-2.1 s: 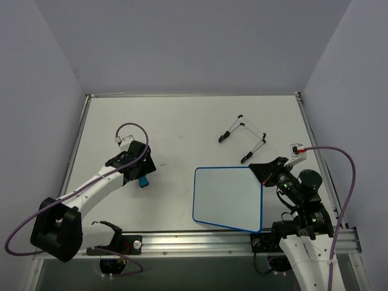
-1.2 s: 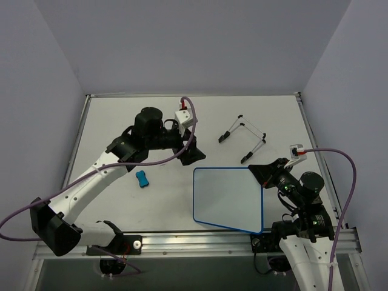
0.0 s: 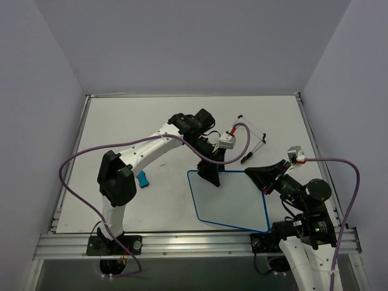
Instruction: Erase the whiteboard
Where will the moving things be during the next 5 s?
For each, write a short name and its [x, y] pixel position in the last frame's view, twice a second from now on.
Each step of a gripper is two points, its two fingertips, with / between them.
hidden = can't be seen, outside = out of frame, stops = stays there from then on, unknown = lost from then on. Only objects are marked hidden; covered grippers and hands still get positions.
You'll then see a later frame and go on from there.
blue-framed whiteboard: [229, 200] [230, 199] [229, 176] [218, 166] [205, 163] [198, 179] [202, 192] [200, 192] [203, 192] [208, 184] [214, 174]
robot's left gripper: [224, 176]/[219, 186] [223, 183]/[223, 183] [223, 170]/[223, 170] [219, 141]/[219, 141] [206, 155]/[206, 156] [197, 174]/[197, 175] [199, 185]/[198, 186] [199, 186]/[198, 187] [200, 186]/[200, 187] [201, 181]/[201, 182] [204, 170]/[203, 171]
robot's right gripper: [246, 169]/[246, 169] [246, 169]/[246, 169] [259, 172]/[276, 161] [282, 181]/[305, 173] [254, 158]/[274, 147] [233, 182]/[239, 161] [215, 192]/[217, 176] [219, 192]/[221, 181] [225, 190]/[228, 181] [230, 192]/[237, 176] [226, 181]/[226, 181]

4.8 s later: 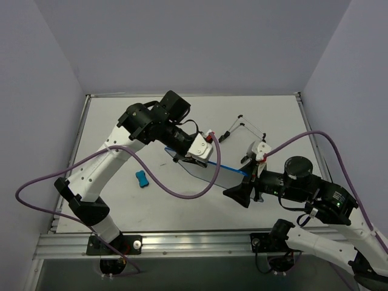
blue-framed whiteboard: [214, 173] [215, 176] [228, 167] [231, 159] [226, 156] [224, 153] [223, 155] [225, 161] [226, 164] [223, 166] [230, 161]
robot's left gripper: [206, 167]/[206, 168] [205, 169]/[204, 173] [176, 100]/[187, 123] [188, 111]/[187, 129] [192, 130]/[185, 144] [186, 148]/[185, 149] [195, 147]/[195, 147] [197, 151]/[197, 151] [196, 154]/[196, 155] [195, 155]/[194, 156] [196, 140]/[188, 156]
robot's right gripper: [224, 191]/[230, 177] [229, 183]/[229, 183] [245, 171]/[245, 171] [253, 168]/[253, 168] [249, 164]/[249, 164] [247, 163]/[258, 148] [234, 159]/[248, 141] [222, 153]/[237, 133] [227, 157]/[238, 140] [224, 160]/[226, 155] [228, 155]/[228, 155]

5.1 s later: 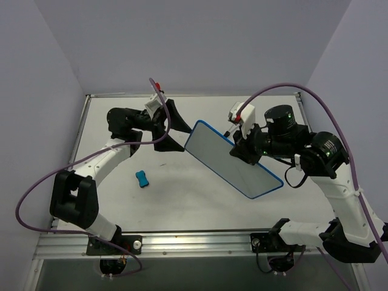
blue-framed whiteboard: [233, 159] [242, 138] [244, 125] [247, 124] [250, 127] [248, 130] [251, 130] stops
robot's left gripper: [192, 132]/[184, 149] [165, 102]/[178, 108] [150, 146]/[166, 157] [147, 165]/[163, 175] [147, 165]/[163, 176] [148, 166]/[164, 177] [149, 166]/[165, 178] [148, 165]/[164, 177] [134, 162]/[154, 168] [87, 155]/[114, 151] [61, 169]/[90, 163]
robot's right gripper: [231, 152]/[231, 152] [240, 130]/[240, 130] [247, 110]/[247, 110] [249, 111]/[249, 111] [250, 114]/[250, 114] [247, 116]/[247, 116] [250, 119]/[256, 117] [248, 117]/[263, 112] [262, 96]/[284, 93] [280, 132]/[306, 135] [298, 148]/[326, 157]

